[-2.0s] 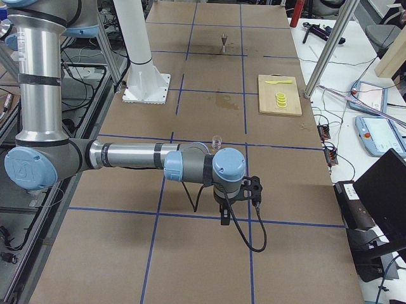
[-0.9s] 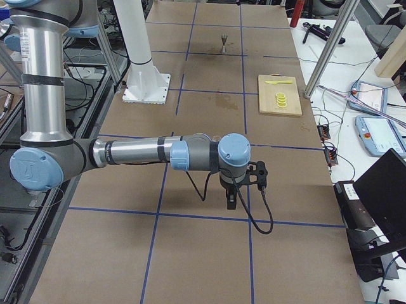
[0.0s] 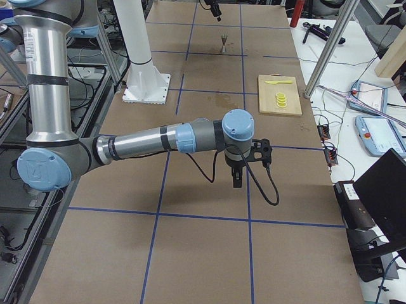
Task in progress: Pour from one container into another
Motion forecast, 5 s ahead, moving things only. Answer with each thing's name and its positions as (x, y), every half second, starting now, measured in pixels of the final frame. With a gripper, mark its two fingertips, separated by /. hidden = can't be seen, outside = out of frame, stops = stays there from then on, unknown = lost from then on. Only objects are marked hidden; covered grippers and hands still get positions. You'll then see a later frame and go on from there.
robot's left gripper: (220, 18)/(219, 23) (212, 29)/(213, 35) (217, 36)/(218, 43) (221, 39)/(222, 47) (223, 40)/(224, 48) (223, 44)/(225, 50) (224, 45)/(225, 50) (225, 46)/(225, 48) (225, 42)/(226, 43) (226, 38)/(226, 40) (227, 38)/(227, 39)
robot's right gripper: (236, 162)/(237, 184) (236, 157)/(237, 178) (236, 154)/(237, 175) (237, 152)/(238, 172) (237, 151)/(238, 171) (236, 151)/(237, 171) (236, 151)/(237, 171) (236, 151)/(237, 171) (236, 151)/(237, 171) (231, 147)/(232, 165) (220, 129)/(221, 146)

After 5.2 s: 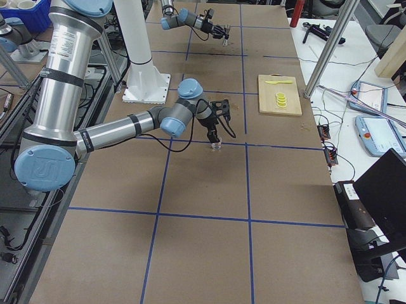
small clear glass cup: (217, 143) (217, 143) (217, 143) (217, 143) (217, 142) (217, 142) (217, 138) (219, 124) (220, 110) (220, 96) (221, 83)
steel jigger: (226, 35) (225, 38) (223, 40) (223, 42) (223, 43) (222, 44) (222, 45) (222, 47) (221, 51) (221, 55) (221, 60)
robot's left gripper: (228, 39)/(227, 40) (227, 42)/(226, 43) (224, 45)/(223, 46) (224, 46)/(223, 47) (224, 48)/(223, 49) (224, 48)/(223, 50) (224, 49)/(223, 50) (224, 49)/(223, 50) (223, 56)/(221, 57) (225, 61)/(223, 63) (224, 65)/(222, 66)
robot's right gripper: (218, 125)/(219, 142) (214, 127)/(213, 141) (213, 129)/(211, 142) (216, 135)/(215, 148) (218, 138)/(217, 151) (219, 139)/(218, 150) (220, 141)/(219, 147) (222, 123)/(222, 129) (223, 106)/(225, 112) (223, 82)/(227, 86) (221, 80)/(225, 84)

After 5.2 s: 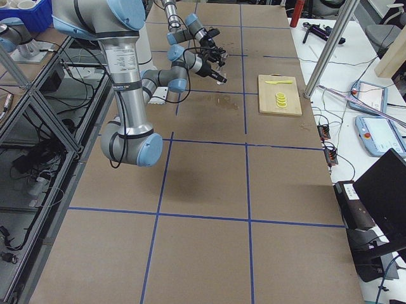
small clear glass cup: (221, 78) (222, 75) (224, 72) (225, 69) (227, 69) (229, 68) (229, 67) (229, 65) (229, 63) stops
steel jigger: (221, 62) (221, 65) (220, 69) (219, 72) stops
robot's left gripper: (223, 67)/(221, 68) (223, 72)/(220, 74) (223, 75)/(221, 76) (222, 77)/(220, 78) (221, 78)/(218, 79) stops
robot's right gripper: (221, 78)/(226, 81) (221, 72)/(226, 74) (219, 71)/(225, 72) (223, 70)/(230, 70) (227, 71)/(233, 70) (228, 71)/(234, 70) (228, 71)/(235, 69) (227, 70)/(233, 67) (228, 67)/(234, 62) stops

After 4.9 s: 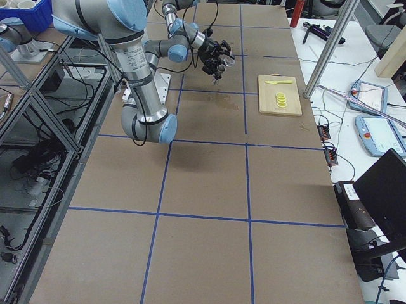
small clear glass cup: (228, 61) (228, 60) (227, 59) (227, 57) (228, 55) (228, 54) (228, 61) (228, 70) (229, 79) (229, 88) (229, 97)
steel jigger: (218, 75) (218, 75) (218, 75) (218, 75) (218, 74) (218, 73) (221, 69) (224, 63) (227, 57) (231, 48) (232, 41)
robot's left gripper: (220, 80)/(217, 81) (220, 80)/(217, 81) (220, 80)/(217, 81) (220, 80)/(217, 81) (220, 79)/(217, 81) (220, 78)/(217, 79) (221, 77)/(219, 78) (226, 72)/(224, 73) (229, 64)/(226, 65) (232, 53)/(231, 54) (234, 43)/(233, 45)
robot's right gripper: (229, 66)/(234, 59) (229, 65)/(234, 59) (228, 64)/(234, 58) (227, 61)/(233, 55) (227, 59)/(233, 53) (228, 58)/(233, 54) (230, 61)/(233, 61) (229, 69)/(232, 73) (229, 81)/(232, 86) (232, 91)/(232, 96) (233, 97)/(233, 104)

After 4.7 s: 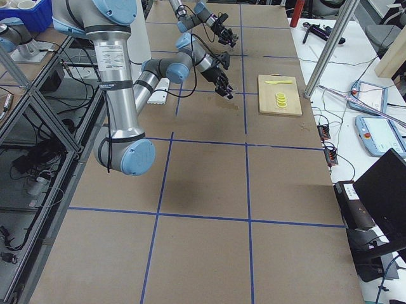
small clear glass cup: (230, 93) (229, 100) (227, 107) (226, 113) (224, 113) (222, 113) (220, 113) (219, 112) (217, 112) stops
steel jigger: (233, 44) (231, 39) (229, 34) (227, 31) (222, 40) (220, 44) stops
robot's left gripper: (234, 47)/(232, 49) (234, 42)/(233, 43) (233, 31)/(233, 33) (226, 35)/(226, 36) (222, 43)/(222, 44) (222, 48)/(222, 49) stops
robot's right gripper: (232, 93)/(232, 99) (234, 104)/(234, 111) (235, 111)/(234, 118) (230, 113)/(230, 120) (228, 113)/(228, 120) (227, 113)/(226, 120) (225, 112)/(225, 120) (223, 111)/(223, 119) (222, 111)/(221, 118) stops

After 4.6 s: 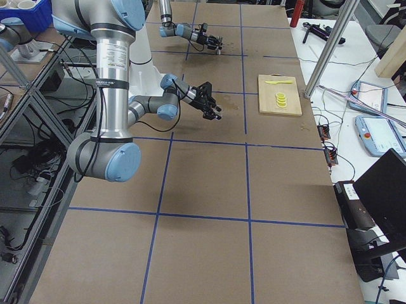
small clear glass cup: (216, 113) (217, 116) (217, 119) (217, 122) (217, 125) (217, 129) (214, 133) (210, 138) (209, 140) (208, 142) (207, 143)
robot's left gripper: (221, 47)/(221, 50) (220, 45)/(219, 52) (219, 46)/(218, 52) (216, 41)/(214, 47) (212, 44)/(210, 49) (209, 43)/(205, 48) (207, 39)/(202, 43) (207, 38)/(202, 41) (206, 36)/(202, 39) (205, 33)/(200, 37) (204, 33)/(199, 37)
robot's right gripper: (221, 112)/(221, 119) (221, 115)/(221, 122) (222, 119)/(222, 125) (222, 122)/(222, 129) (222, 125)/(222, 132) (220, 129)/(220, 136) (216, 135)/(215, 141) (214, 137)/(213, 144) (213, 138)/(213, 144) (212, 135)/(211, 146) (211, 137)/(210, 149)

